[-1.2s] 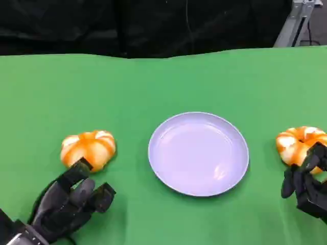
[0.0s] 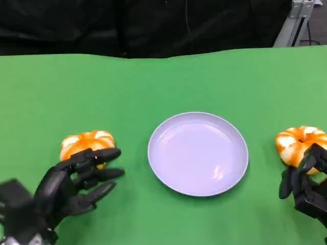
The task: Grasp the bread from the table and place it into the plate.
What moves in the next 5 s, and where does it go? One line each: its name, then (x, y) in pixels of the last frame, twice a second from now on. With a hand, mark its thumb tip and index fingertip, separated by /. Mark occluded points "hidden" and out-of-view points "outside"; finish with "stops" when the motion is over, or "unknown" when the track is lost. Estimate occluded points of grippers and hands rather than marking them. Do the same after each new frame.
round orange-striped bread: (88, 151) (88, 151) (88, 151) (88, 151) (88, 151) (91, 150) (114, 127) (154, 109) (192, 122) (194, 142) (191, 149)
left robot hand: (113, 184)/(120, 152) (104, 164)/(106, 102) (96, 161)/(107, 99) (94, 164)/(102, 116) (93, 167)/(95, 135) (95, 165)/(102, 134) (112, 144)/(123, 112) (146, 129)/(162, 96) (183, 139)/(202, 109) (189, 149)/(208, 122) (191, 133)/(208, 111)
right robot hand: (283, 197)/(302, 169) (283, 192)/(303, 165) stops

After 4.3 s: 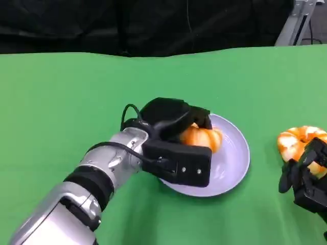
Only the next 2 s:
round orange-striped bread: (196, 140) (192, 146) (189, 153) stops
left robot hand: (188, 156)/(208, 127) (190, 139)/(208, 116) (193, 123)/(208, 105) (109, 124)/(121, 122) (75, 164)/(87, 160)

